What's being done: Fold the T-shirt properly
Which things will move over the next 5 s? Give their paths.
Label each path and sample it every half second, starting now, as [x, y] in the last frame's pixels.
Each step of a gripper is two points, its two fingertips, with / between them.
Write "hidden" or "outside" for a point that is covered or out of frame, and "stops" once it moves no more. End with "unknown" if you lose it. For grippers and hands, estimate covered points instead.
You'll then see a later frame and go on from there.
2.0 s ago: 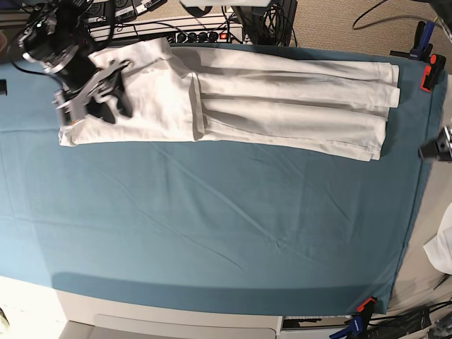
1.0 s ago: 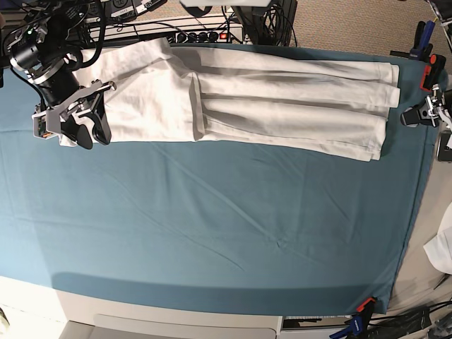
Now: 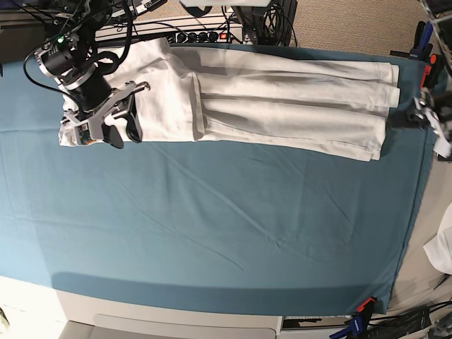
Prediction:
white T-shirt: [227, 99] [227, 99] [227, 99] [227, 99] [227, 99] [227, 99] [224, 98] [213, 97] [196, 96] [178, 95] [168, 94]
robot's left gripper: [399, 129]/[393, 130] [396, 119]/[390, 120] [369, 123]/[363, 123] [371, 124]/[365, 123] [373, 121]/[366, 121] [372, 114]/[371, 114] [349, 109]/[348, 109] [335, 126]/[333, 124] [276, 114]/[275, 111] [206, 101]/[205, 98] [190, 91]/[189, 88]
robot's right gripper: [142, 132]/[126, 138] [131, 135]/[114, 140] [130, 135]/[114, 140] [107, 135]/[90, 138] [94, 134]/[77, 136] [94, 134]/[77, 136] [72, 125]/[57, 123] [68, 124]/[53, 122] [70, 120]/[55, 118] [72, 118]/[58, 115] [69, 119]/[54, 117]

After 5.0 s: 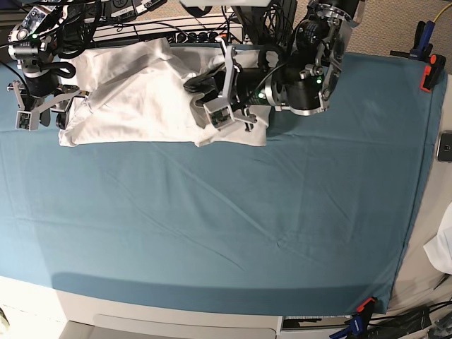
robot's left gripper: [190, 91]/[189, 88] [175, 87]/[174, 83] [167, 98]/[162, 83] [169, 101]/[168, 99] [244, 114]/[243, 114] [221, 97]/[220, 96] [165, 49]/[165, 49] [207, 76]/[206, 75] [238, 110]/[237, 110] [245, 113]/[244, 112] [245, 113]/[244, 112]
robot's right gripper: [69, 119]/[54, 117] [69, 119]/[54, 117] [70, 120]/[55, 118] [70, 121]/[55, 118] [69, 121]/[55, 118] [69, 122]/[54, 119] [69, 122]/[54, 120] [30, 122]/[16, 120] [41, 104]/[33, 100] [75, 97]/[67, 93] [84, 99]/[76, 96]

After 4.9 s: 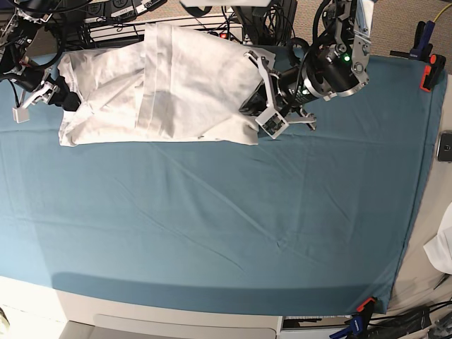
white T-shirt: [167, 90] [167, 90] [167, 90] [172, 92] [194, 89] [211, 87] stops
robot's left gripper: [245, 113]/[244, 112] [245, 113]/[244, 112] [245, 113]/[244, 112] [252, 108]/[252, 107] [288, 119]/[287, 119] [315, 123]/[314, 122] [315, 123]/[314, 122] [315, 123]/[314, 122] [314, 123]/[313, 122] [310, 123]/[310, 123] [310, 125]/[310, 124]
robot's right gripper: [83, 99]/[75, 96] [96, 102]/[89, 99] [96, 102]/[95, 102] [97, 115]/[95, 116] [169, 91]/[167, 93] [223, 97]/[220, 99] [242, 95]/[239, 98] [266, 92]/[253, 105] [225, 109]/[209, 124] [138, 99]/[137, 99] [171, 76]/[170, 76]

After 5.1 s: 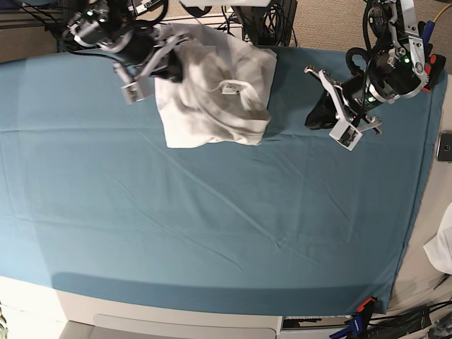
robot's left gripper: [310, 127]/[310, 126] [310, 127]/[309, 127] [310, 127]/[310, 126] [312, 128]/[307, 124] [313, 128]/[308, 124] [318, 111]/[306, 103] [306, 74]/[289, 66] [246, 51]/[231, 42] [267, 60]/[250, 51] [287, 65]/[269, 56] [298, 71]/[279, 63]
robot's right gripper: [187, 71]/[187, 71] [241, 62]/[241, 62] [160, 119]/[146, 123] [116, 137]/[105, 136] [175, 144]/[169, 144] [186, 138]/[185, 139] stops

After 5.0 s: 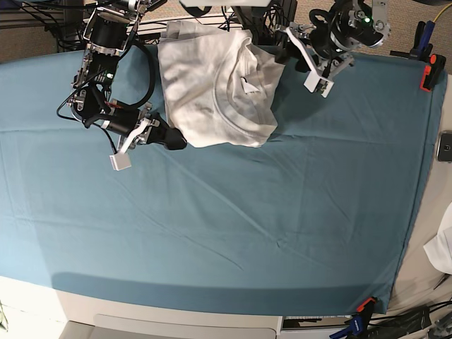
white T-shirt: [218, 85] [218, 85] [218, 85] [220, 88] [225, 91] [229, 95] [232, 100] stops
robot's left gripper: [298, 71]/[279, 63] [296, 71]/[278, 65] [279, 69]/[276, 68] [284, 79]/[281, 77] [288, 109]/[285, 107] [278, 141]/[275, 139] [263, 167]/[261, 166] [276, 172]/[262, 165] [367, 165]/[360, 163] [412, 61]/[410, 60] outside
robot's right gripper: [186, 138]/[185, 138] [186, 138]/[185, 138] [186, 138]/[185, 138] [178, 138]/[178, 138] [174, 117]/[174, 117] [178, 79]/[178, 79] [186, 61]/[186, 61] [184, 62]/[177, 65] [87, 86]/[79, 86] [96, 35]/[89, 35] [95, 29]/[92, 29]

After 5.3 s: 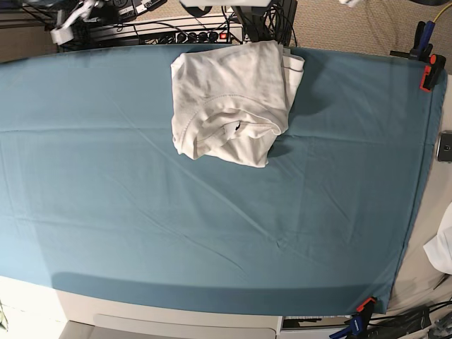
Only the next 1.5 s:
robot's left gripper: outside [314, 2]/[312, 2] [322, 12]/[320, 12] [298, 11]/[296, 11]
robot's right gripper: [120, 11]/[117, 11] outside [151, 18]/[147, 17] [152, 13]/[151, 13]

